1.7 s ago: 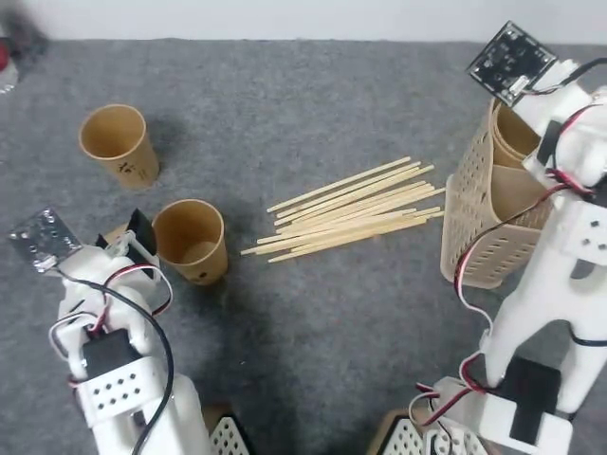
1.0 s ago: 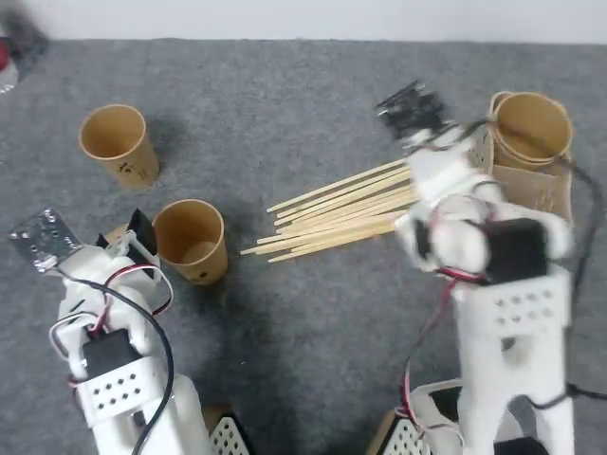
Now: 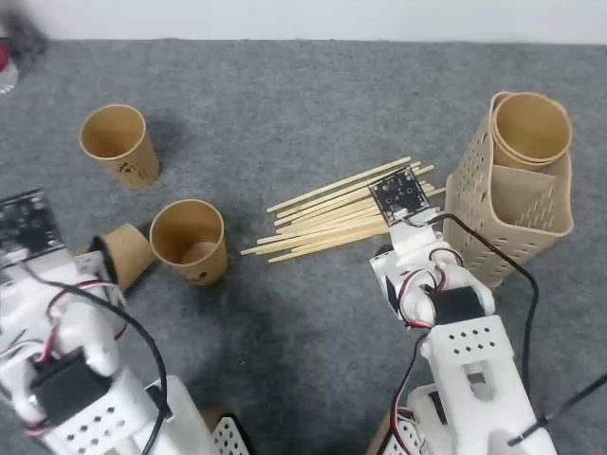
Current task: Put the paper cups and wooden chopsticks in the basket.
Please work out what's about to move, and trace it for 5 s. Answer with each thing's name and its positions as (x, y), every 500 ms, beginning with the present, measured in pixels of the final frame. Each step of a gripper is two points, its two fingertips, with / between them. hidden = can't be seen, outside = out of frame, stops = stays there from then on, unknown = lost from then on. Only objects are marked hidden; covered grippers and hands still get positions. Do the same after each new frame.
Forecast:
brown paper cup: (109, 260) (106, 258) (102, 256) (101, 257) (102, 263) (102, 263) (103, 260) (108, 249) (115, 231) (122, 171) (129, 111)
left gripper: (49, 258)/(97, 237) (51, 264)/(92, 241) (53, 270)/(87, 245) (56, 273)/(82, 251) (62, 274)/(76, 260) (61, 277)/(74, 264) (60, 277)/(75, 263) (89, 260)/(108, 245) (112, 257)/(123, 249) (124, 213)/(138, 208) (137, 169)/(152, 166)

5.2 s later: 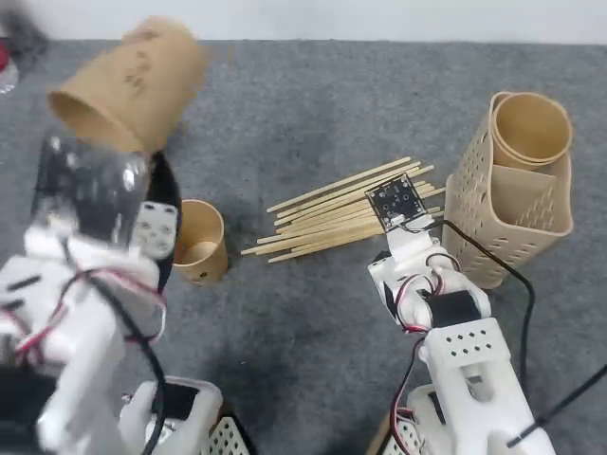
brown paper cup: (132, 87) (233, 116) (313, 173) (339, 228) (333, 222) (338, 202) (349, 160) (362, 111) (367, 85) (360, 94) (354, 102)
left gripper: (142, 152)/(157, 149) (221, 152)/(233, 155) (292, 199)/(300, 206) (334, 263)/(339, 272) (340, 254)/(344, 265) (344, 237)/(348, 246) (354, 193)/(359, 202) (367, 137)/(373, 147) (372, 108)/(378, 118) (364, 119)/(371, 128) (357, 129)/(363, 138)
right gripper: (381, 257)/(396, 251) (451, 220)/(463, 218) (454, 209)/(465, 208) (388, 233)/(400, 230) (385, 239)/(396, 235) (411, 235)/(422, 233) (441, 225)/(459, 223) (464, 209)/(493, 206) (477, 197)/(514, 192) (477, 191)/(515, 184) (476, 185)/(516, 176)

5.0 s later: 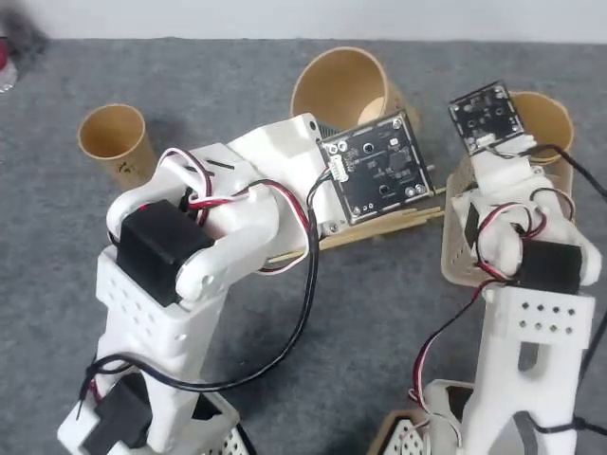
brown paper cup: (354, 102) (354, 102) (337, 100) (335, 98) (337, 98) (351, 110) (366, 122) (388, 137) (441, 165) (484, 190) (487, 194)
beige perforated basket: (506, 196) (506, 196) (506, 196) (507, 198) (508, 203) (508, 223) (508, 244) (508, 260) stops
nested brown paper cups: (524, 142) (524, 142) (524, 142) hidden hidden hidden hidden (494, 213) hidden hidden hidden
left gripper: (357, 129)/(363, 138) (357, 130)/(363, 139) (335, 131)/(341, 140) (332, 130)/(339, 140) (333, 132)/(340, 141) (351, 141)/(357, 150) (368, 150)/(374, 160) (391, 165)/(396, 174) (440, 201)/(444, 211) (483, 230)/(486, 241) (396, 191)/(417, 212)
right gripper: (476, 185)/(516, 176) (499, 180)/(541, 173) (499, 157)/(536, 155) (506, 177)/(531, 177) (512, 197)/(527, 197) (510, 217)/(523, 214) (507, 238)/(520, 231) (515, 255)/(526, 246) (560, 262)/(571, 251) (596, 267)/(605, 256) (588, 245)/(601, 236)

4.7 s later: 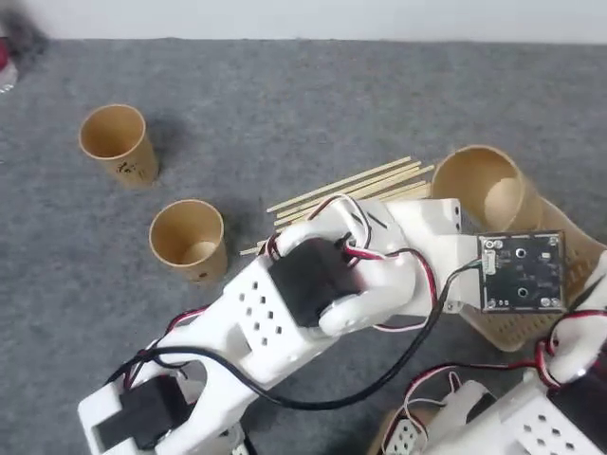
brown paper cup: (487, 195) (487, 192) (487, 191) (487, 191) (487, 191) (490, 199) (494, 211) stops
left gripper: (491, 229)/(494, 242) (332, 166)/(366, 192) (224, 147)/(272, 175) (191, 193)/(232, 206) (162, 233)/(194, 233) (157, 242)/(175, 238) (161, 241)/(172, 237) (149, 230)/(165, 225) (118, 201)/(146, 192) (87, 172)/(127, 160) (104, 135)/(139, 137)
right gripper: (596, 267)/(605, 256) (583, 230)/(596, 223) (578, 195)/(593, 191) (586, 164)/(601, 160) (569, 140)/(584, 137) (525, 159)/(542, 154) (537, 191)/(553, 185) (499, 206)/(515, 202) (510, 206)/(526, 201) (522, 205)/(537, 200) (525, 205)/(539, 200)

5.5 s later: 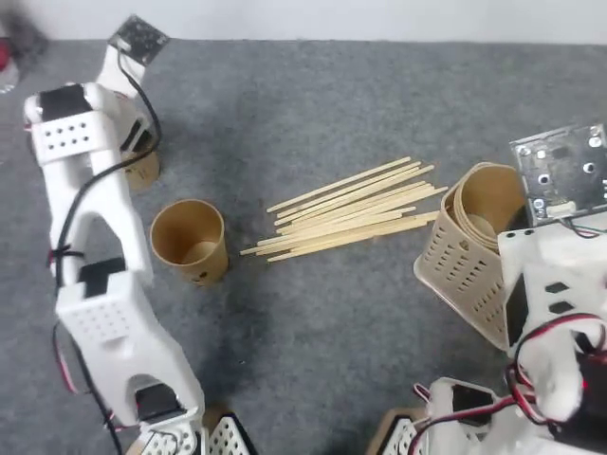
brown paper cup: (120, 146) (122, 149) hidden (120, 45) (245, 72) (375, 127) (466, 169) (484, 173) (488, 181) (490, 186) (490, 188)
left gripper: (112, 144)/(144, 150) (132, 153)/(144, 158) (120, 122)/(132, 128) (133, 80)/(145, 87) (267, 110)/(275, 120) (390, 169)/(395, 179) (479, 212)/(483, 224) (494, 209)/(497, 221) (489, 182)/(505, 223) (299, 84)/(362, 121) (204, 120)/(266, 135)

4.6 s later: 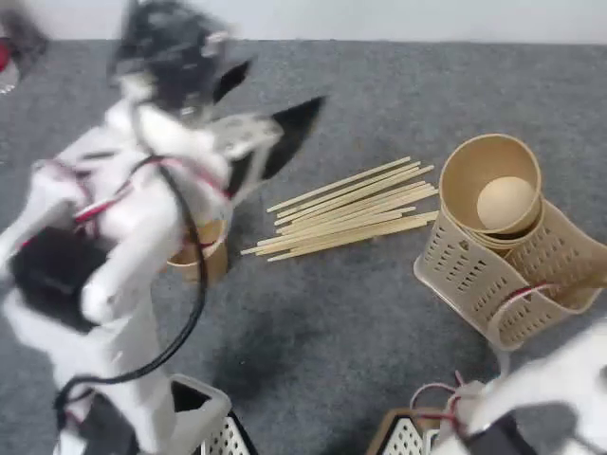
brown paper cup: (490, 187) (490, 189) (490, 191) (492, 197) (495, 204) stops
brown paper cup: (189, 242) (189, 242) (189, 242) (189, 242) (189, 242) (189, 242) (155, 216) (253, 159) (424, 157) (514, 169) (548, 184)
left gripper: (251, 61)/(326, 96) (192, 135)/(250, 145) (133, 209)/(175, 194) (132, 216)/(170, 206) (131, 224)/(166, 218) (152, 233)/(173, 231) (126, 206)/(140, 205) (216, 123)/(230, 127) (390, 100)/(404, 107) (486, 107)/(501, 113) (527, 128)/(542, 136)
right gripper: outside outside (501, 147)/(517, 142) (530, 165)/(546, 161) (559, 184)/(575, 180) (561, 201)/(576, 198) (576, 212)/(591, 209) outside outside outside outside

